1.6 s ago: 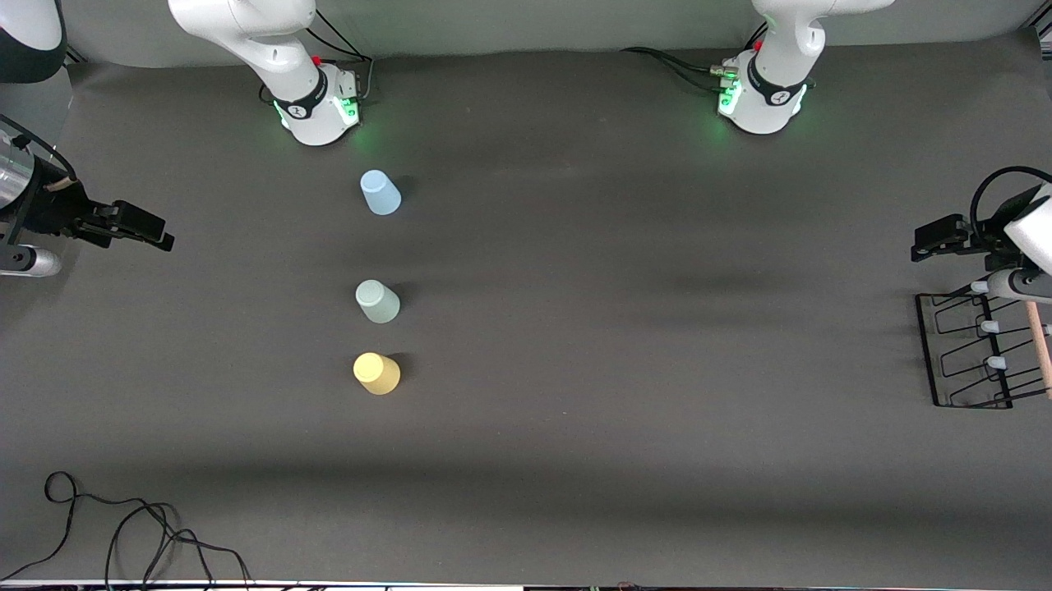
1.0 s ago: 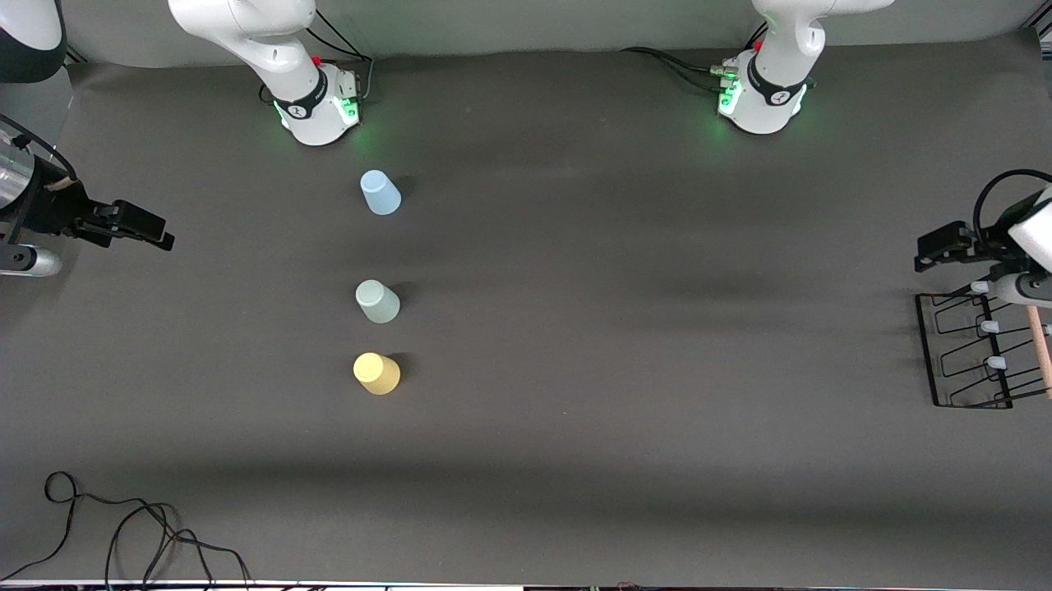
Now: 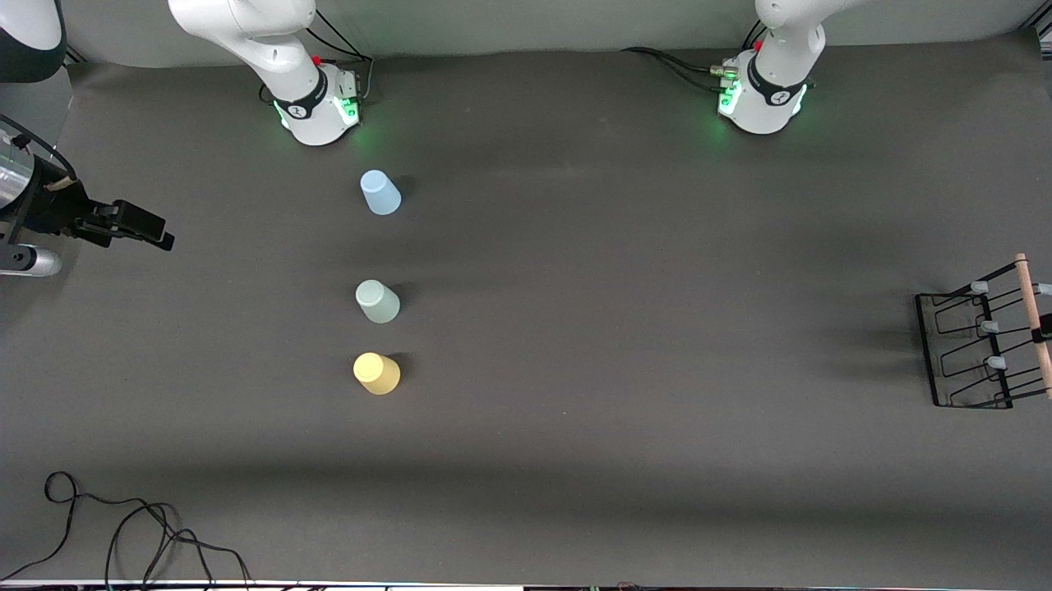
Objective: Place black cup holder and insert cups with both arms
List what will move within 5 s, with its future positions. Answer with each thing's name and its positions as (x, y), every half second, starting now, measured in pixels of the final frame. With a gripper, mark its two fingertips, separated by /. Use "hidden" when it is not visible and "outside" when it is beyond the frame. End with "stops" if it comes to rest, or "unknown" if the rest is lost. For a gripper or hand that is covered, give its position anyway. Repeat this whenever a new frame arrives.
black wire cup holder with wooden handle: (986, 338) (986, 338) (985, 337) (983, 335) (932, 331) (813, 325) (688, 317) (616, 300) (547, 284) stops
robot's left gripper: (1037, 336)/outside (1011, 338)/outside (1021, 333)/(1037, 335) (1027, 336)/(1037, 338) (981, 306)/(991, 307) (844, 314)/(854, 315) (700, 311)/(709, 312) (617, 289)/(626, 289) (548, 272)/(556, 272) (538, 273)/(555, 273) (559, 292)/(613, 291)

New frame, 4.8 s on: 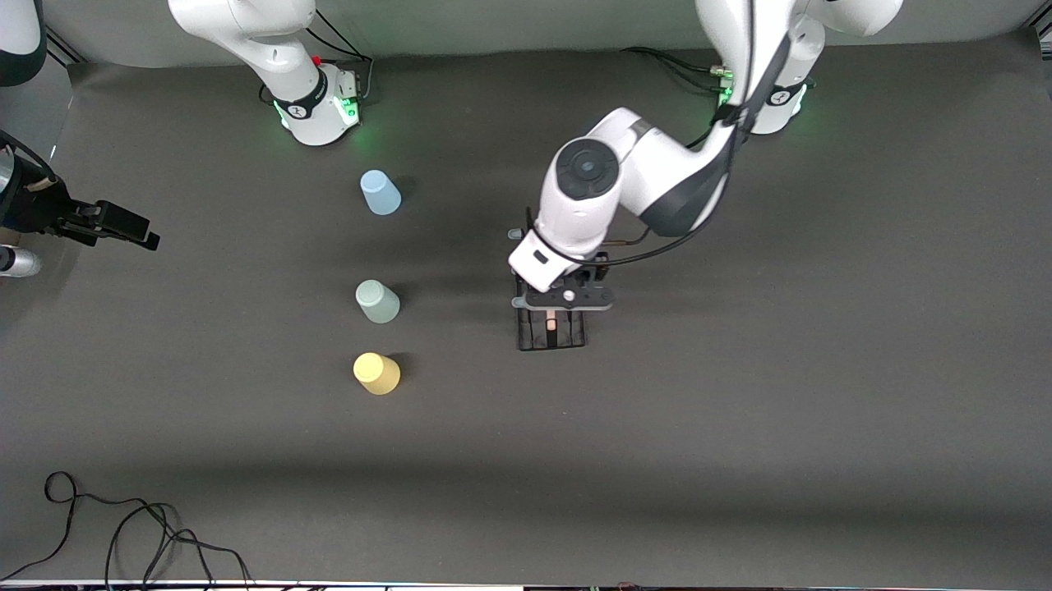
pale green cup: (378, 300) (378, 300) (378, 300) (378, 300) (378, 300) (378, 300) (378, 300) (378, 300) (376, 297) (371, 284) (417, 252)
robot's left gripper: (535, 284)/(577, 283) (670, 312)/(731, 312) (840, 334)/(903, 342) (929, 301)/(1000, 309) (910, 269)/(982, 279) (877, 256)/(946, 265) (885, 259)/(956, 267) (882, 266)/(952, 275) stops
robot's right gripper: (99, 240)/(155, 244) (99, 240)/(155, 244) (103, 240)/(159, 244) (161, 247)/(215, 253) (262, 256)/(311, 265) (307, 267)/(351, 274) (340, 286)/(381, 293) (346, 295)/(386, 301) (353, 296)/(385, 302) (350, 281)/(379, 287) (395, 243)/(425, 252)

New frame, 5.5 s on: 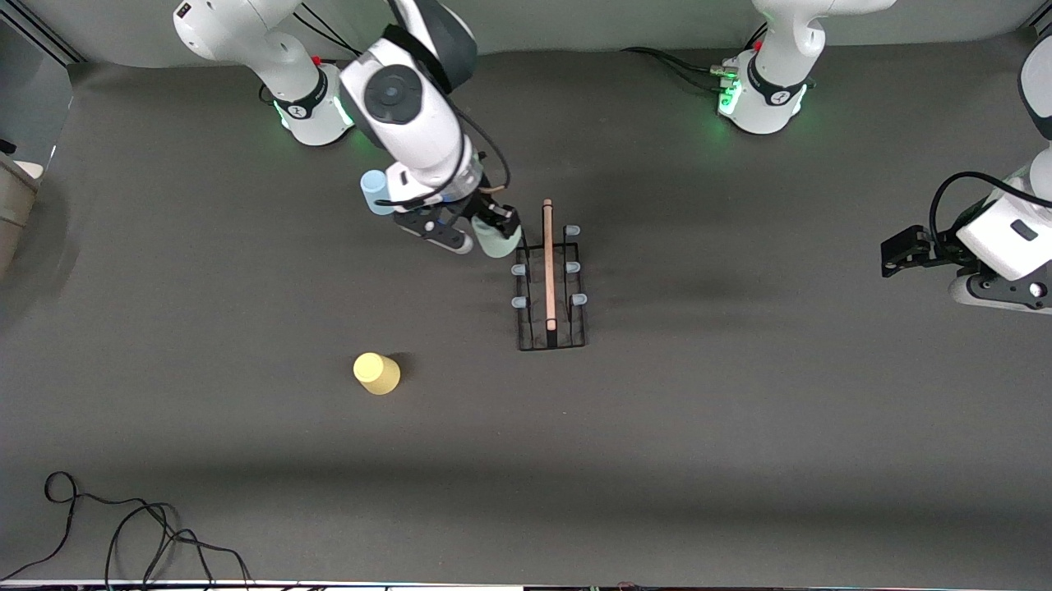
pale green cup: (496, 233) (512, 238) (520, 244) stops
robot's right gripper: (476, 222)/(506, 234) (495, 225)/(524, 236) (504, 235)/(532, 246) (499, 237)/(536, 251) (465, 236)/(507, 254) (371, 287)/(417, 299) (313, 338)/(357, 347) (333, 365)/(374, 375) (345, 375)/(385, 385) (351, 375)/(391, 385) (359, 376)/(393, 384)

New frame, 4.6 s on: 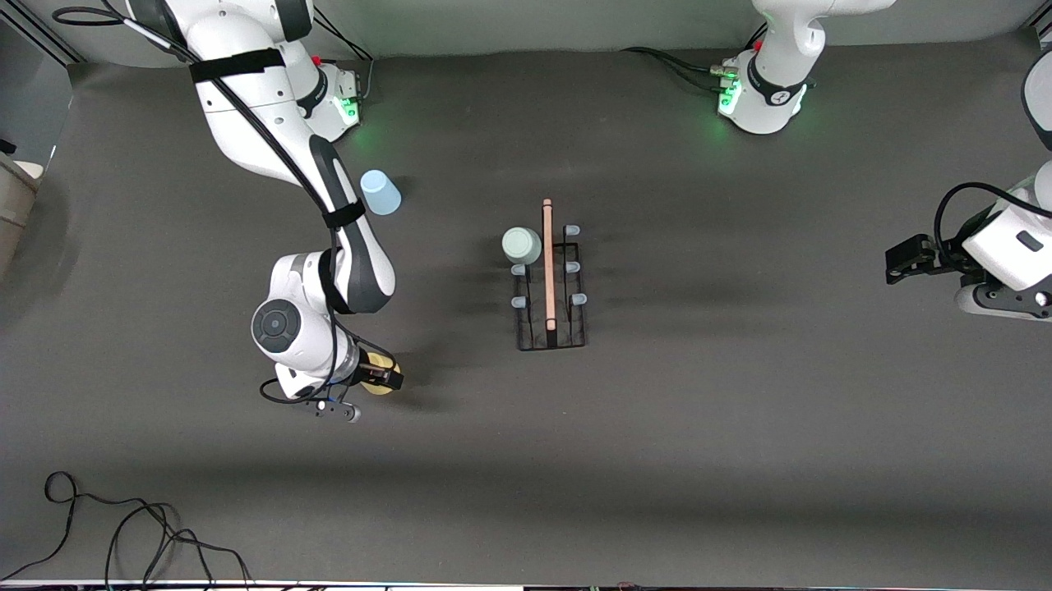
yellow cup: (376, 373) (385, 368) (402, 358) (451, 328) (501, 298) (516, 305) (522, 313) stops
robot's right gripper: (353, 375)/(393, 384) (364, 378)/(392, 385) (373, 364)/(402, 373) (429, 329)/(459, 344) (484, 292)/(514, 308) (492, 305)/(521, 320) (505, 310)/(535, 325) (498, 309)/(538, 330) (436, 268)/(481, 292) (246, 216)/(298, 228) (129, 213)/(190, 216)

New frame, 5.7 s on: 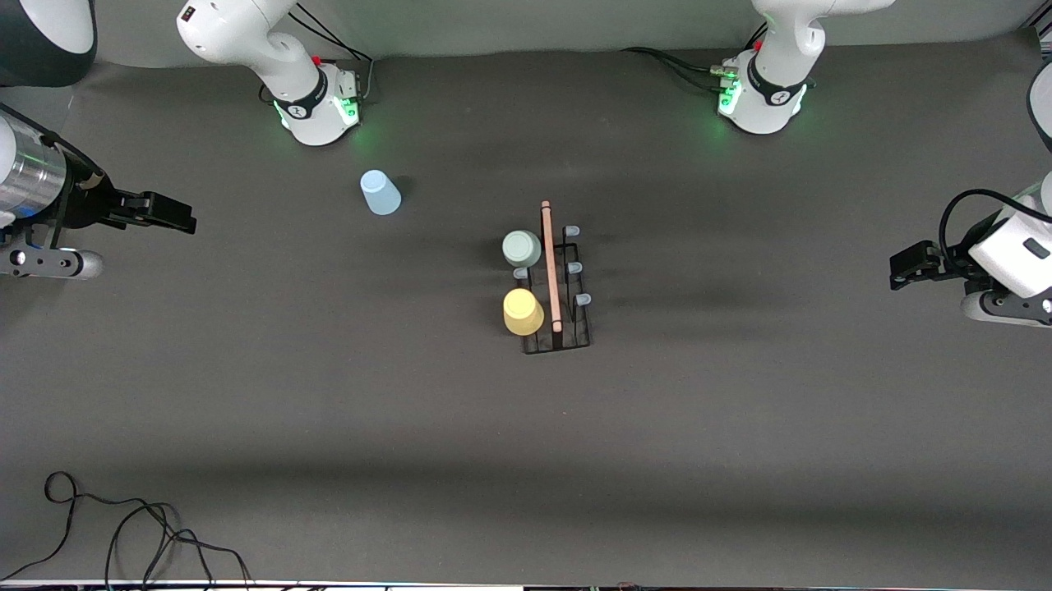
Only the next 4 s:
robot's right gripper: (128, 222)/(191, 226) (129, 224)/(192, 229) (123, 235)/(182, 238) (113, 232)/(172, 234) (108, 236)/(167, 238) (85, 239)/(144, 235) (118, 234)/(178, 235) (122, 234)/(182, 235) (127, 238)/(186, 240)

